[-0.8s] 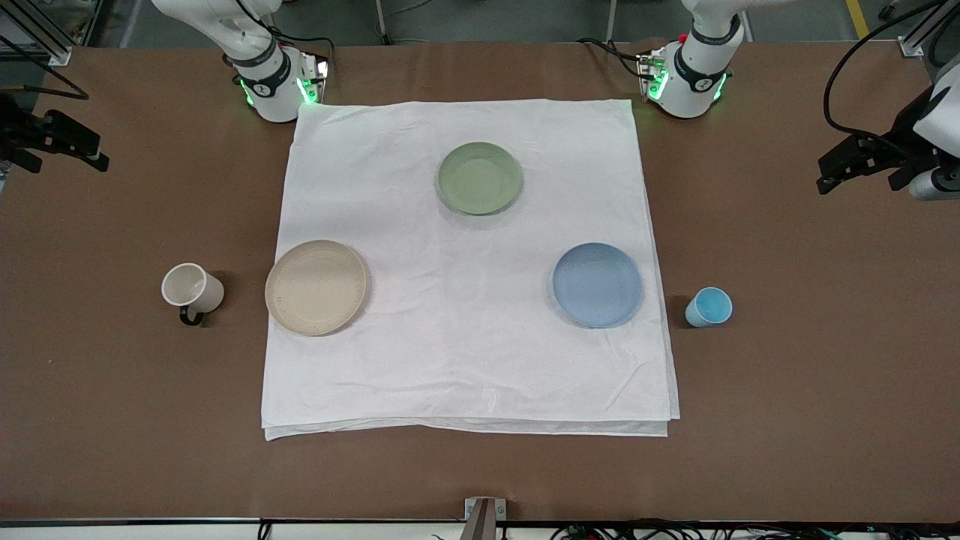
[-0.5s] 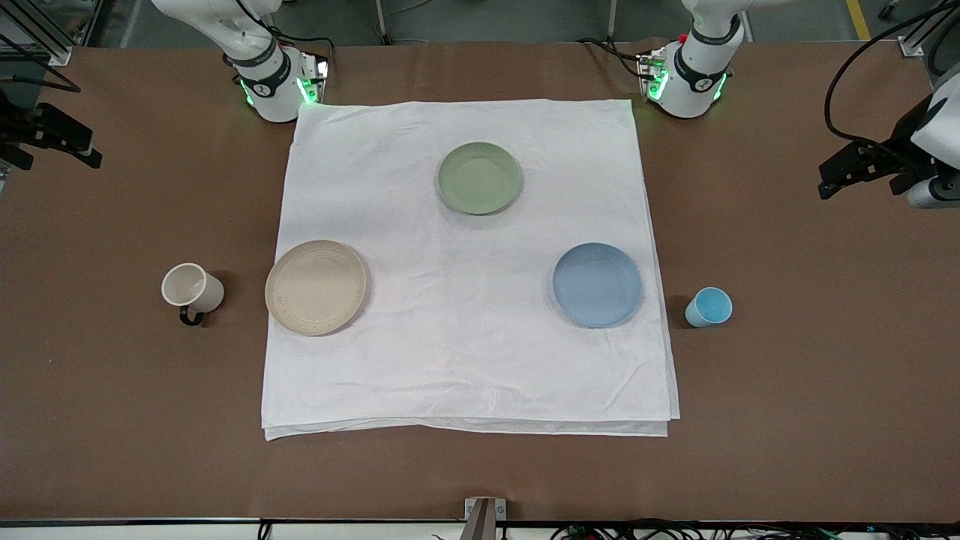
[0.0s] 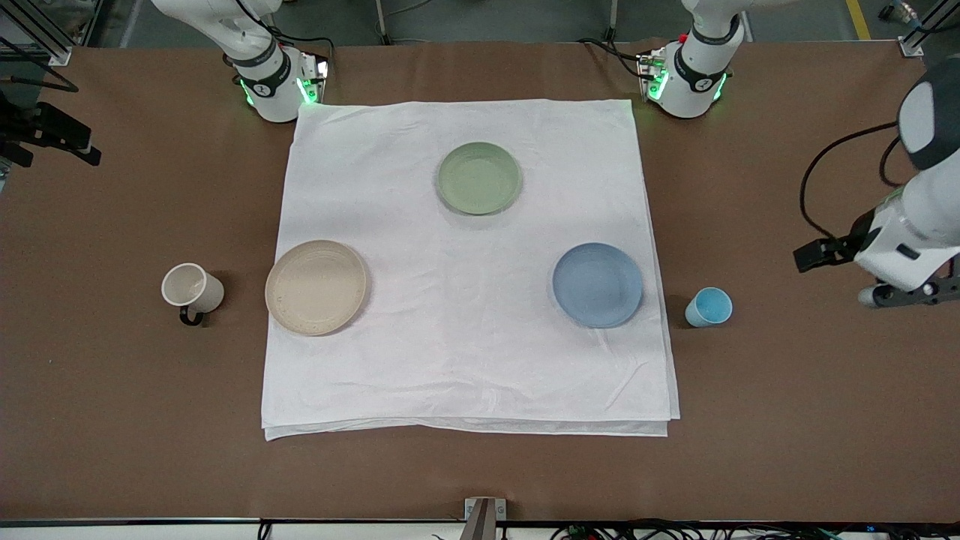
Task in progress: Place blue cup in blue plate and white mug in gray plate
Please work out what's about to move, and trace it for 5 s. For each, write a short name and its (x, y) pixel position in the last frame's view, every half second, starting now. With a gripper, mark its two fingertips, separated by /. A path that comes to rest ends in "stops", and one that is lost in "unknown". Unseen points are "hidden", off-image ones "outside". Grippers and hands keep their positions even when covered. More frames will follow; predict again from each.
blue cup: (708, 307) (708, 307) (708, 307) (690, 303) (667, 298) (635, 291) (600, 289) stops
white mug with black handle: (192, 291) (192, 291) (192, 291) (192, 291) (192, 291) (193, 290) (195, 285) (219, 283) (260, 279) (303, 275) (305, 274)
robot's left gripper: (801, 267)/(860, 259) (736, 304)/(781, 296) (720, 303)/(758, 296) (718, 307)/(732, 304) (723, 316)/(725, 315) (644, 290)/(646, 290) (605, 290)/(607, 289) (608, 299)/(638, 291) (726, 269)/(785, 253) (815, 251)/(884, 242) (836, 188)/(904, 183)
robot's right gripper: (34, 161)/(97, 159) (49, 247)/(104, 250) (81, 305)/(129, 310) (126, 305)/(167, 312) (157, 318)/(195, 323) (174, 308)/(207, 312) (192, 309)/(198, 309) (204, 310)/(208, 310) (286, 301)/(290, 302) (302, 298)/(308, 298) (276, 307)/(308, 309)

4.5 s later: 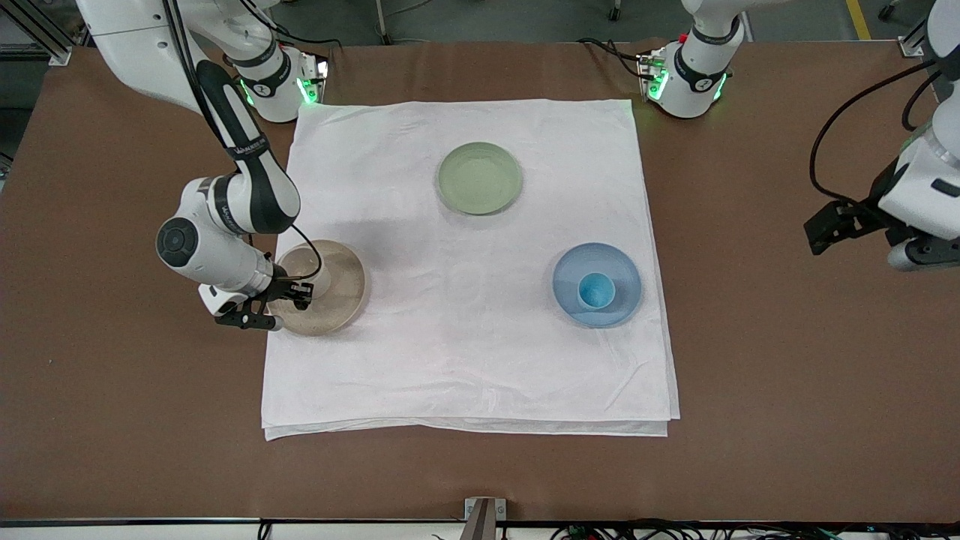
robot's left gripper: (815, 249)/(885, 241) (836, 187)/(905, 182) (820, 186)/(886, 182) (811, 187)/(876, 184) (808, 189)/(873, 185) (803, 192)/(868, 189) (797, 190)/(863, 190) (802, 190)/(869, 192) (802, 190)/(869, 192) stops
robot's right gripper: (302, 298)/(308, 298) (275, 307)/(308, 309) (199, 306)/(243, 308) (97, 282)/(149, 283) (43, 266)/(100, 268) (37, 244)/(95, 246) (33, 226)/(92, 227) (37, 189)/(95, 188) (28, 171)/(89, 170) stops

